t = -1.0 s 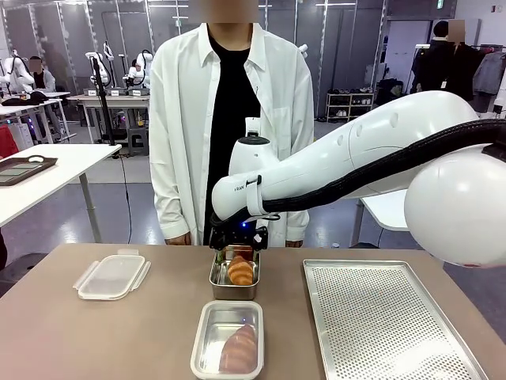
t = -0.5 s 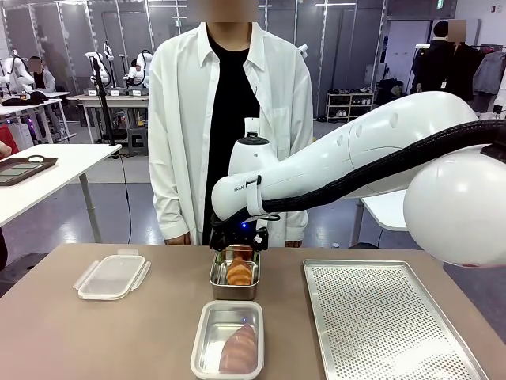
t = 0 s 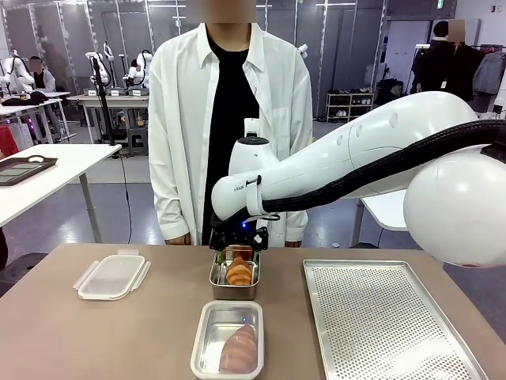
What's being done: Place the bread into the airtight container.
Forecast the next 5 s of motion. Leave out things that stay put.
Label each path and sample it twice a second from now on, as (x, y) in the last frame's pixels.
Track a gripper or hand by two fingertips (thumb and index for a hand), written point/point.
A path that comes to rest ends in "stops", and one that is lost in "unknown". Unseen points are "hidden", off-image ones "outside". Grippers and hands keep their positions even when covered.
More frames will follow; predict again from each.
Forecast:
clear plastic lid: (112, 276) (112, 276) (112, 276) (112, 276) (112, 273) (225, 230) (236, 264) stops
human hand on the left: (189, 248)/(185, 254) (190, 248)/(186, 254) (192, 237)/(189, 244) (157, 250)/(144, 255) (149, 257)/(136, 263) (196, 227)/(193, 237) (218, 255)/(204, 264) (219, 255)/(202, 264) (224, 260)/(216, 273) (225, 261)/(220, 274) (208, 253)/(203, 263)
human hand on the right: (287, 250)/(291, 256) (286, 250)/(290, 256) (284, 249)/(288, 255) (256, 234)/(255, 245) (235, 215)/(233, 228) (253, 221)/(260, 234) (256, 256)/(269, 264) (255, 256)/(272, 272) (247, 249)/(251, 262) (232, 237)/(232, 249) outside
robot's right gripper: (252, 261)/(221, 259) (252, 261)/(221, 260) (260, 240)/(227, 238) (325, 196)/(290, 194) (432, 177)/(395, 175) (456, 174)/(417, 174) stops

